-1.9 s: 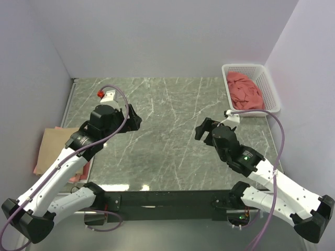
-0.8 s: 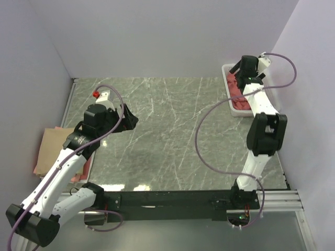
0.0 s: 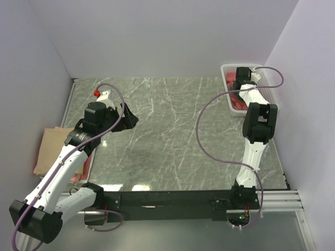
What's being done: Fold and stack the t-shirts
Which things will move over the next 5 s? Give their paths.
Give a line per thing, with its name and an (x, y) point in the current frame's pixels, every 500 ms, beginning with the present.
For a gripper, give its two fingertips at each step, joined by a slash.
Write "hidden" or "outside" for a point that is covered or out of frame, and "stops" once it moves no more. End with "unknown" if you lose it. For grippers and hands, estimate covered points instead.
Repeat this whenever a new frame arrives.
red t-shirt: (243, 93) (243, 92) (237, 75) (221, 86) (191, 101) (176, 111) (173, 115) (175, 114) (175, 113) (171, 113) (171, 114)
robot's left gripper: (121, 122)/(137, 119) (120, 121)/(136, 118) (119, 121)/(135, 117) (117, 120)/(133, 116) (123, 128)/(137, 122) (128, 134)/(139, 129) (139, 144)/(148, 139) (141, 132)/(149, 127) (137, 123)/(137, 123) (117, 111)/(117, 111) (112, 83)/(112, 83)
robot's right gripper: (234, 93)/(241, 99) (242, 90)/(242, 90) (259, 36)/(259, 36) (238, 6)/(238, 6) (198, 11)/(198, 11) (187, 45)/(201, 47) (192, 93)/(205, 96) (188, 111)/(199, 113) (188, 121)/(188, 122) (201, 118)/(201, 118) (208, 127)/(208, 127)

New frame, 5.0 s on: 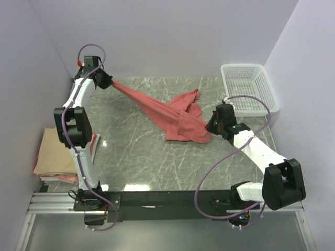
red t-shirt: (172, 114) (156, 109) (156, 110) (155, 110) (155, 110) (155, 110) (155, 110) (154, 112) (153, 112) (148, 113) (146, 113)
robot's left gripper: (112, 83)/(112, 83) (102, 77)/(102, 77) (104, 87)/(109, 80) (134, 128)/(138, 125) (142, 131)/(146, 127) (146, 133)/(148, 130) (145, 129)/(145, 129) (138, 125)/(138, 125) (115, 109)/(115, 109) (93, 112)/(93, 112) (95, 111)/(95, 111)
robot's right gripper: (208, 127)/(208, 127) (214, 130)/(217, 132) (194, 134)/(202, 136) (195, 131)/(195, 131) (195, 128)/(195, 128) (191, 125)/(197, 127) (187, 128)/(195, 129) (188, 130)/(188, 130) (197, 108)/(199, 108) (185, 119)/(191, 120) (175, 118)/(181, 119)

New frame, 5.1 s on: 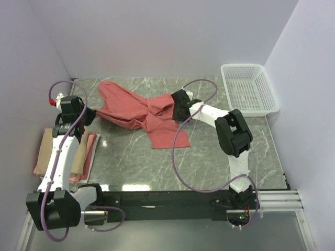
red t-shirt: (146, 113) (146, 113) (151, 115) (156, 116) (154, 119) stops
robot's left gripper: (95, 111)/(95, 111) (96, 111)/(96, 111) (98, 114)/(98, 114) (118, 137)/(118, 137) (110, 147)/(113, 142) (110, 157)/(114, 152) (111, 156)/(114, 151) (111, 154)/(114, 148) stops
robot's right gripper: (176, 119)/(182, 120) (176, 122)/(177, 122) (208, 111)/(208, 111) (216, 111)/(217, 112) (208, 127)/(216, 130) (199, 137)/(207, 139) (196, 142)/(204, 144) (199, 143)/(202, 143) (198, 148)/(206, 151) (198, 145)/(204, 148) (201, 147)/(201, 147)

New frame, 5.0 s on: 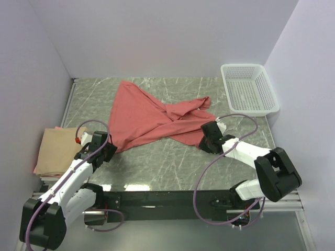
red t-shirt: (154, 119) (154, 119) (154, 119) (154, 119) (156, 121) (161, 124) (161, 125) (161, 125) (161, 125) (161, 125) (159, 122)
robot's left gripper: (112, 153)/(115, 148) (112, 153)/(115, 148) (113, 153)/(115, 147) (113, 153)/(116, 148) (112, 152)/(115, 147) (112, 154)/(116, 148) (120, 163)/(124, 156) (122, 162)/(126, 157) (122, 165)/(126, 159) (123, 160)/(124, 158) (103, 134)/(103, 134)
robot's right gripper: (201, 147)/(201, 147) (197, 141)/(206, 144) (192, 141)/(202, 144) (200, 144)/(200, 144) (222, 125)/(222, 125) (229, 124)/(229, 124) (226, 125)/(226, 125) (226, 126)/(226, 126) (226, 126)/(226, 126) (224, 127)/(224, 127) (197, 162)/(197, 162)

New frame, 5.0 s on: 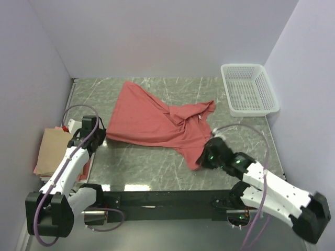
red t-shirt: (159, 122) (159, 124) (158, 126) (158, 127) (157, 128) (154, 124) (149, 109) (154, 107) (160, 96) (164, 75) (168, 87)
robot's left gripper: (103, 134)/(103, 134) (101, 129)/(101, 129) (98, 127)/(98, 127) (93, 124)/(93, 124) (90, 123)/(90, 123) (90, 120)/(90, 120) (77, 90)/(77, 90) (62, 63)/(62, 63) (86, 37)/(86, 37) (77, 22)/(77, 22) (101, 102)/(101, 102)
robot's right gripper: (197, 162)/(197, 162) (175, 161)/(180, 162) (199, 155)/(205, 158) (196, 160)/(202, 163) (195, 158)/(200, 161) (199, 154)/(199, 154) (222, 102)/(222, 102) (255, 81)/(255, 81) (222, 36)/(222, 36) (236, 19)/(236, 19) (219, 103)/(219, 103)

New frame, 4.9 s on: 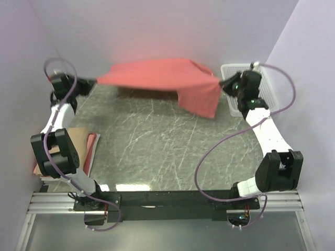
red t-shirt: (167, 83) (170, 105) (170, 111) (170, 110) stops
robot's left gripper: (96, 81)/(96, 81) (100, 121)/(100, 121) (101, 129)/(101, 129) (105, 120)/(105, 120) (109, 117)/(109, 117) (110, 113)/(110, 113) (106, 116)/(111, 106) (104, 114)/(108, 104) (105, 115)/(109, 105) (107, 117)/(111, 107) (112, 115)/(116, 106)
robot's right gripper: (221, 82)/(221, 82) (222, 123)/(222, 123) (225, 134)/(225, 134) (224, 128)/(224, 128) (224, 130)/(224, 130) (224, 129)/(224, 129) (220, 122)/(230, 131) (212, 145)/(221, 152) (213, 146)/(216, 148) (212, 135)/(212, 135) (210, 120)/(210, 120)

